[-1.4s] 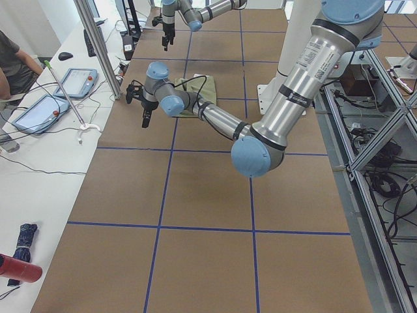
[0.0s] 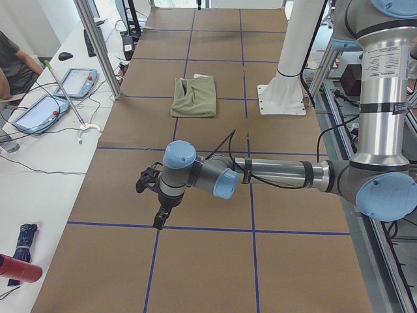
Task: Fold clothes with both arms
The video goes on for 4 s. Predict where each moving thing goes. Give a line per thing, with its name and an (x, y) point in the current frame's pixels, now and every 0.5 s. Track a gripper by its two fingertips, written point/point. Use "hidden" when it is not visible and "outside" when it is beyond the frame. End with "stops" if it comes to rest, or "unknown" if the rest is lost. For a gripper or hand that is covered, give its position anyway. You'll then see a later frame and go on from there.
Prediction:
robot's left gripper: (160, 227)/(171, 207) (174, 232)/(182, 211) (177, 229)/(185, 207) stops
robot's right gripper: (200, 11)/(198, 5) (201, 9)/(201, 4) (207, 9)/(208, 5) (212, 7)/(213, 2) stops

